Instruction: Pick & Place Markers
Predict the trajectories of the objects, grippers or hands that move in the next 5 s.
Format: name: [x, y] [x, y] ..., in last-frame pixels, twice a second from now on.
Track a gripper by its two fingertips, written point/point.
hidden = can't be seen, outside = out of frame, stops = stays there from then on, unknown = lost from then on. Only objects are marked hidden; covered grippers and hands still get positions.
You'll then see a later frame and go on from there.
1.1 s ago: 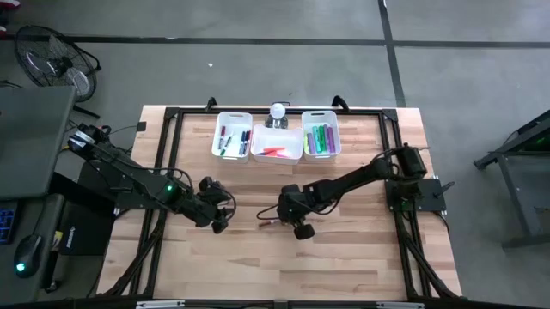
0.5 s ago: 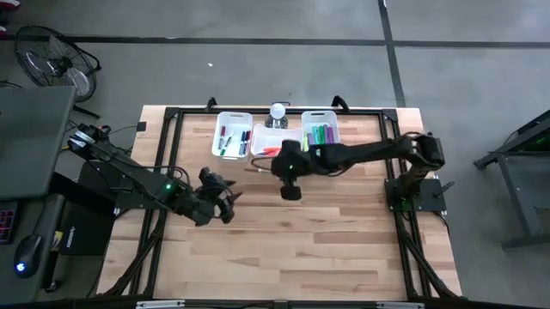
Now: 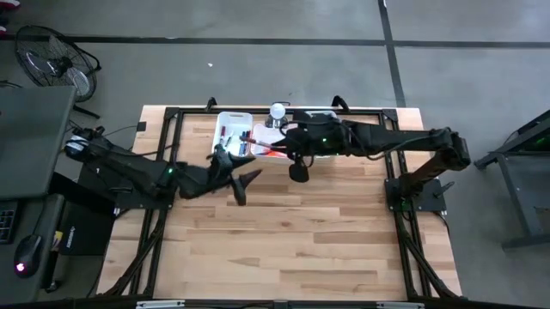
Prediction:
marker with dark red cap: [255, 142] [262, 136] [256, 139] [250, 141] [249, 140] [249, 140] hidden hidden hidden [241, 140] [240, 142]
robot's left gripper: [256, 158]/[262, 169] [263, 136]/[268, 147] [263, 133]/[269, 143] [263, 133]/[269, 144] [265, 137]/[266, 138] [264, 136]/[265, 137] [256, 123]/[257, 124] [239, 123]/[240, 124] [235, 134]/[236, 134] [236, 136]/[237, 137] [232, 142]/[237, 143]
robot's right gripper: [274, 148]/[274, 147] [278, 142]/[278, 141] [272, 142]/[272, 141] [264, 145]/[264, 144] [265, 143]/[265, 142] [266, 143]/[267, 137] [302, 132]/[305, 122] [338, 137]/[342, 127] [348, 140]/[351, 130] stops

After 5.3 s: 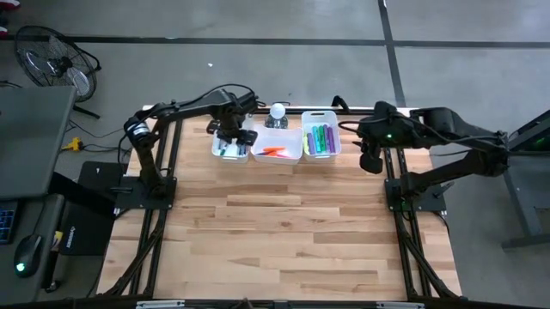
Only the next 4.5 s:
robot's left gripper: [232, 143]/[240, 145] [232, 145]/[239, 151] [227, 157]/[232, 160] [223, 161]/[226, 163] [221, 161]/[223, 165] [220, 161]/[221, 167] [222, 168]/[222, 175] stops
robot's right gripper: [354, 142]/[357, 133] [377, 145]/[381, 136] [383, 154]/[386, 146] [370, 157]/[371, 149] [360, 162]/[358, 154] [349, 177]/[348, 168] [346, 181]/[344, 173] stops

